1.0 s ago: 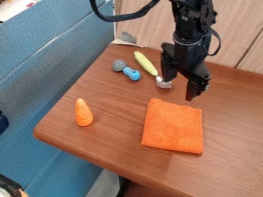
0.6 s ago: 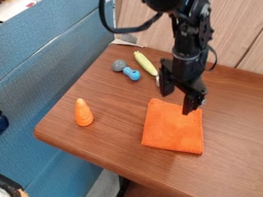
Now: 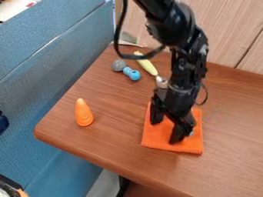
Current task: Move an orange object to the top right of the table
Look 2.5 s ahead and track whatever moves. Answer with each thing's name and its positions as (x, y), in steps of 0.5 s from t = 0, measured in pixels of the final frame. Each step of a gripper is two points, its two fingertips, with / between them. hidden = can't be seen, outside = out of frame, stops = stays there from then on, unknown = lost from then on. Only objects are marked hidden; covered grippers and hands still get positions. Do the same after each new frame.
orange folded cloth: (173, 127) (181, 121) (206, 106) (225, 93) (230, 90) (231, 94)
black robot gripper: (154, 124)/(172, 144) (163, 118)/(181, 137) (188, 101)/(206, 118) (207, 89)/(225, 105) (212, 86)/(229, 102) (214, 83)/(232, 99)

